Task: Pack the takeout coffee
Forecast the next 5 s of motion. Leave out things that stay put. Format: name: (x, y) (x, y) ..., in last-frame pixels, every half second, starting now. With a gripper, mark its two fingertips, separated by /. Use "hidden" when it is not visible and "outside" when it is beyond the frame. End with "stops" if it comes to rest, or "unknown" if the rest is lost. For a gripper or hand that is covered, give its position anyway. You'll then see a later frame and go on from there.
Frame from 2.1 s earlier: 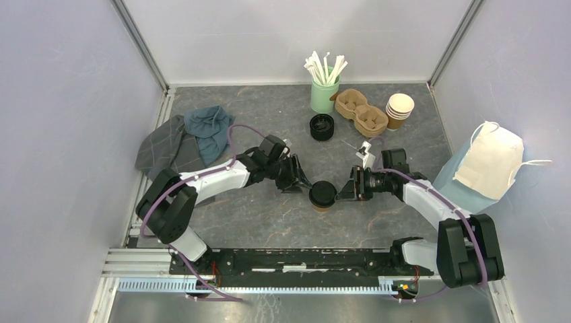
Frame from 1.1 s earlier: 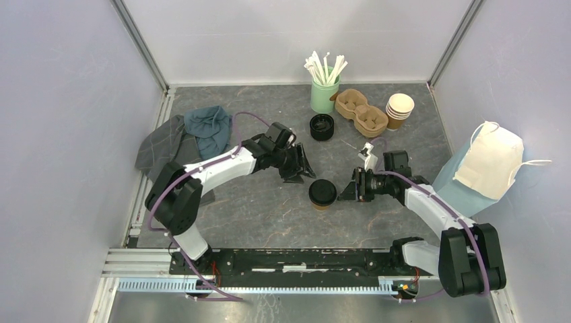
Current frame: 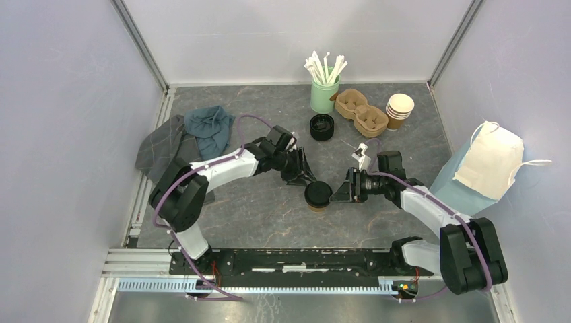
brown coffee cup with black lid: (319, 195) (316, 198) (315, 201) (314, 202) (316, 204) (321, 198) (347, 176) (370, 158) stops
robot's left gripper: (307, 185)/(315, 181) (303, 190)/(310, 187) (296, 192)/(311, 185) (264, 172)/(285, 162) (251, 181)/(272, 171) (251, 183)/(273, 172) (260, 168)/(282, 159) (265, 136)/(289, 134) (262, 135)/(286, 136) (262, 132)/(286, 132) (254, 128)/(278, 129)
robot's right gripper: (329, 199)/(334, 200) (329, 203)/(332, 203) (329, 194)/(339, 193) (311, 200)/(325, 185) (308, 207)/(322, 190) (311, 204)/(325, 188) (343, 166)/(363, 157) (359, 155)/(380, 150) (361, 156)/(386, 151) (360, 127)/(386, 124) (406, 96)/(423, 101)

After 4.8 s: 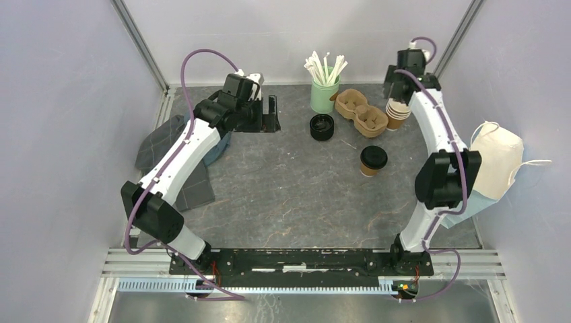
brown paper cup: (400, 108) (400, 108) (399, 108) (397, 107) (403, 108) (407, 100) (374, 93) (321, 181) (319, 199) stops
robot's left gripper: (255, 128)/(279, 128) (248, 127)/(273, 127) (247, 127)/(272, 127) (247, 127)/(272, 127) (248, 127)/(272, 127) (248, 127)/(272, 127) (246, 127)/(271, 127) (242, 128)/(267, 128) stops
robot's right gripper: (389, 96)/(413, 101) (410, 102)/(420, 105) (409, 107)/(414, 108) (412, 107)/(412, 107) (418, 107)/(418, 107) (423, 101)/(423, 101) (394, 87)/(394, 87) (325, 171)/(325, 171) (322, 184)/(329, 177) (330, 113)/(349, 114) (328, 116)/(341, 116)

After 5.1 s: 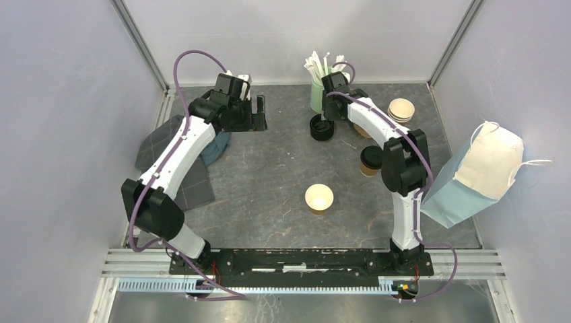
black plastic lid: (322, 125) (322, 125) (322, 125) (321, 120) (317, 128) (312, 136) (309, 143) (309, 142) (307, 130) (304, 115) (305, 117)
robot's left gripper: (241, 128)/(265, 127) (240, 128)/(265, 127) (240, 128)/(265, 127) (240, 128)/(265, 127) (245, 129)/(269, 127) (269, 133)/(286, 127) (293, 143)/(305, 140) (297, 142)/(300, 142) (294, 136)/(295, 135) (301, 124)/(301, 122) (306, 127)/(306, 125)
robot's right gripper: (328, 118)/(340, 118) (329, 123)/(337, 123) (332, 122)/(335, 121) (333, 117)/(334, 116) (335, 114)/(336, 114) (318, 133)/(318, 133) (320, 136)/(320, 136) (319, 136)/(319, 136) (318, 127)/(340, 116) (311, 141)/(320, 134) (308, 127)/(310, 121)

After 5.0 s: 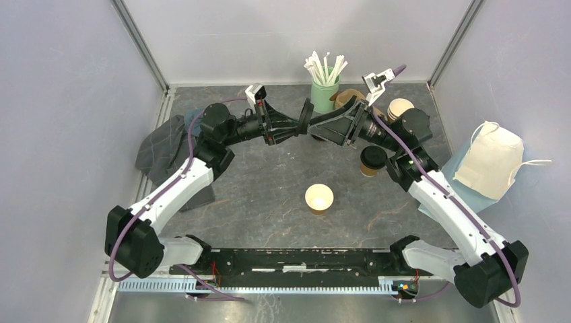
black plastic lid: (305, 117) (308, 120) (308, 124) (320, 162) (327, 192) (319, 195) stops
robot's left gripper: (305, 126)/(305, 124) (308, 131)/(308, 129) (303, 140)/(304, 132) (269, 172)/(283, 157) (263, 182)/(279, 169) (251, 182)/(271, 172) (250, 180)/(270, 171) (250, 179)/(270, 171) (249, 180)/(270, 172) (265, 178)/(281, 171) (295, 198)/(306, 192)
robot's right gripper: (309, 128)/(311, 121) (307, 124)/(308, 120) (308, 128)/(310, 124) (335, 178)/(351, 170) (318, 195)/(333, 182) (313, 198)/(327, 186) (312, 199)/(326, 188) (313, 201)/(327, 189) (311, 202)/(328, 188) (331, 188)/(350, 182) (324, 193)/(337, 190)

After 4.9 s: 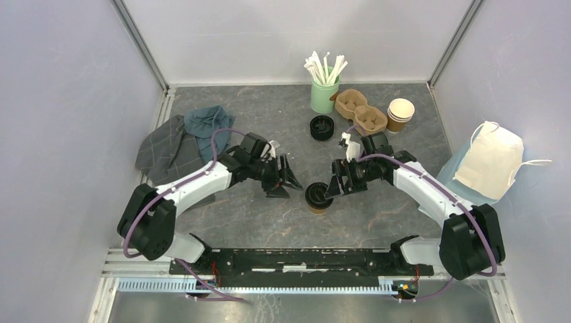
robot's left gripper: (290, 196)/(302, 189) (299, 199)/(306, 195) (301, 199)/(306, 196) (304, 200)/(308, 197) (293, 192)/(306, 187) (294, 193)/(303, 190) (294, 194)/(304, 190) (292, 194)/(304, 190) (294, 196)/(305, 192) (294, 201)/(301, 198) (289, 196)/(301, 193)
robot's right gripper: (325, 196)/(339, 194) (324, 192)/(335, 189) (324, 193)/(333, 191) (327, 195)/(334, 195) (332, 184)/(342, 184) (333, 190)/(339, 190) (332, 192)/(337, 193) (331, 192)/(336, 193) (331, 192)/(335, 193) (328, 193)/(332, 193) (323, 181)/(329, 180)

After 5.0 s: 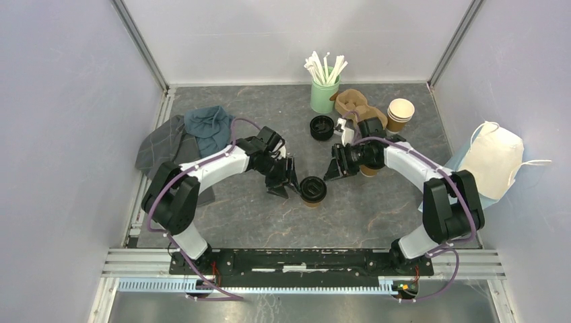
robot's left gripper: (288, 197)/(300, 193) (282, 178)/(296, 172) (295, 176)/(306, 171) (299, 181)/(309, 177) (297, 182)/(306, 179) (295, 184)/(302, 182) (294, 187)/(299, 185) (289, 190)/(297, 187) (279, 182)/(295, 177) (260, 179)/(280, 172) (259, 181)/(279, 174)
robot's right gripper: (323, 179)/(329, 178) (328, 182)/(336, 182) (323, 202)/(331, 203) (322, 198)/(328, 200) (324, 194)/(329, 196) (324, 194)/(329, 196) (324, 195)/(328, 196) (322, 184)/(330, 184) (313, 179)/(329, 170) (302, 193)/(317, 177) (303, 195)/(317, 179)

